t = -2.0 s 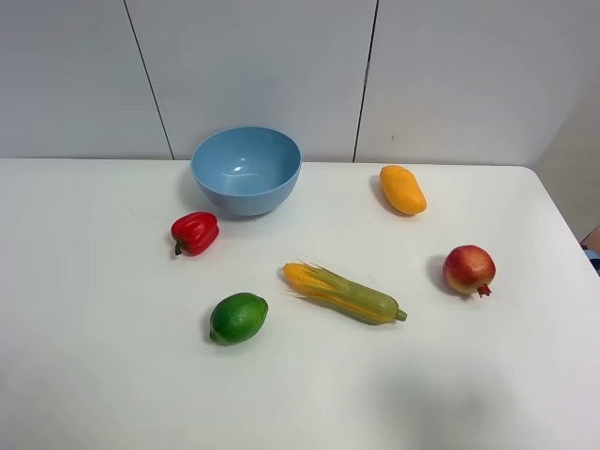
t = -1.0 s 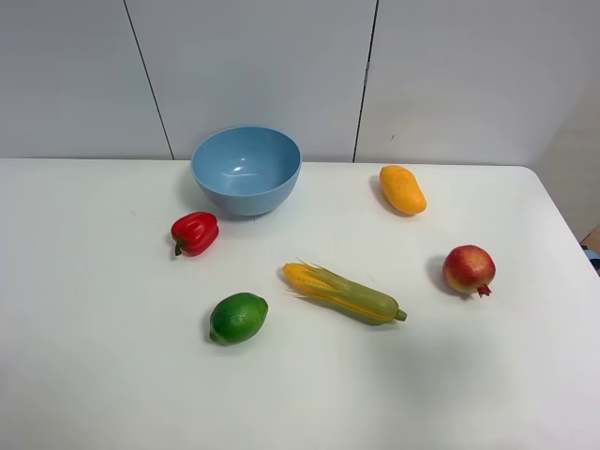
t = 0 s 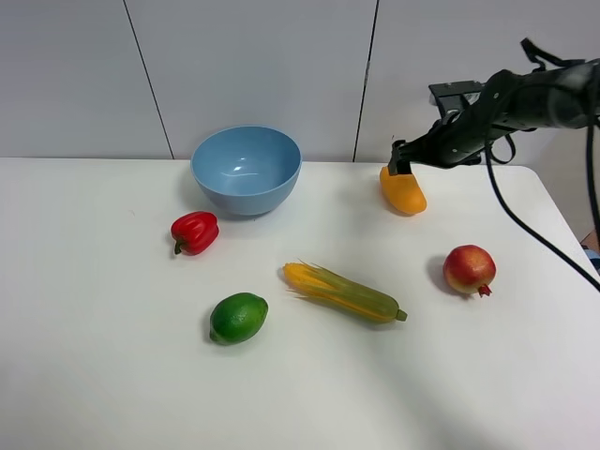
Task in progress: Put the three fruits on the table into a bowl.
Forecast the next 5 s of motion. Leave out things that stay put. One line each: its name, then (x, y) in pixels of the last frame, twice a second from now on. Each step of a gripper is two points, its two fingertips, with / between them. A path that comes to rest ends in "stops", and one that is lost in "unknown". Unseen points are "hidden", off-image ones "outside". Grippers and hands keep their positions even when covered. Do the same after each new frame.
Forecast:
yellow mango: (402, 189) (400, 187) (368, 181) (299, 180) (243, 178) (252, 175) (249, 176) (249, 176) hidden (249, 176) (249, 176)
green lime: (238, 318) (238, 318) (238, 318) (238, 318) (238, 318) (238, 318) (238, 318) (238, 318) (238, 318) (238, 302) (244, 168)
black robot gripper: (402, 172)/(392, 170) (385, 193)/(377, 189) (359, 185)/(350, 178) (294, 171)/(283, 163) (234, 156)/(221, 149) (205, 154)/(187, 157) (206, 280)/(210, 265) (239, 335)/(231, 315) (235, 351)/(231, 322) (230, 333)/(223, 304) (235, 185)/(219, 178)

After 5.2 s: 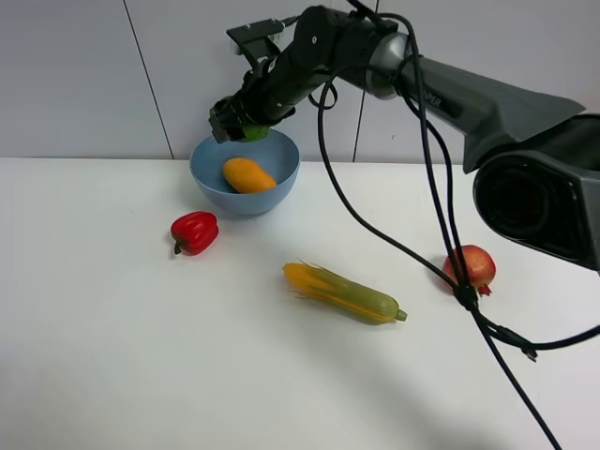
green lime: (247, 125) (247, 154) (247, 183) (247, 194) stops
red pomegranate: (469, 269) (469, 269) (469, 269) (469, 269) (469, 269) (469, 269) (469, 269) (474, 269) (449, 224) (340, 140) (239, 154)
black robot gripper: (236, 138)/(218, 137) (239, 98)/(219, 99) (242, 57)/(220, 61) (311, 108)/(288, 108) (422, 219)/(401, 211) (486, 288)/(470, 271) (468, 279)/(463, 255) (464, 271)/(464, 246) (438, 226)/(438, 203) (333, 144)/(325, 129) (236, 150)/(225, 140)

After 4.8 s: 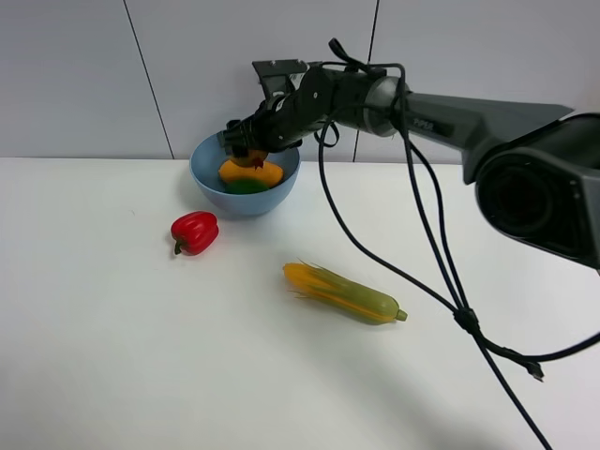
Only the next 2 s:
red pomegranate: (247, 149) (223, 163) (218, 167) stops
black robot gripper: (240, 155)/(229, 143) (227, 140)/(217, 132) outside (536, 5)/(529, 1) outside

